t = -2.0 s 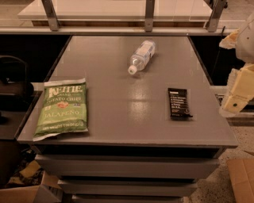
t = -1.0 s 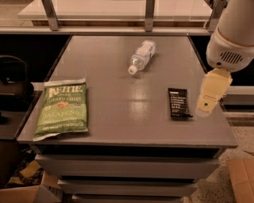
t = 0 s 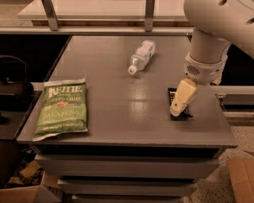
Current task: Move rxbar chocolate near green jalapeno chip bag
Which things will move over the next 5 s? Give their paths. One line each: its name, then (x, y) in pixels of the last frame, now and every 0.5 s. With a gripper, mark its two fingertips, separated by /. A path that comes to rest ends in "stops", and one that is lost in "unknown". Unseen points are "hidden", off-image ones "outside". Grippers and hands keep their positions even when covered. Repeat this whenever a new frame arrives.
black rxbar chocolate bar: (179, 103) (179, 103) (179, 103) (179, 103) (179, 103) (172, 105) (173, 105) (172, 100) (170, 91) (167, 85) (165, 83)
robot gripper with yellow fingers: (174, 114)/(218, 82) (165, 111)/(219, 90) (158, 109)/(217, 97) (154, 110)/(211, 101) (154, 111)/(202, 106) (159, 110)/(186, 107) (164, 109)/(183, 107) (165, 105)/(182, 101) (165, 97)/(178, 90) (162, 91)/(173, 83) (161, 90)/(171, 81)

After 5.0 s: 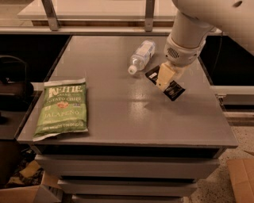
black rxbar chocolate bar: (165, 83) (160, 80) (151, 74) (133, 74) (117, 79) (107, 86) (104, 94) (103, 98) (102, 98) (101, 96) (100, 100)
robot gripper with yellow fingers: (161, 90)/(171, 81) (156, 87)/(166, 78) (147, 83)/(156, 73) (132, 83)/(137, 72) (118, 88)/(121, 77) (109, 95)/(110, 83) (106, 102)/(107, 90) (106, 106)/(106, 93) (105, 107)/(105, 94) (105, 105)/(104, 92) (104, 106)/(103, 89)

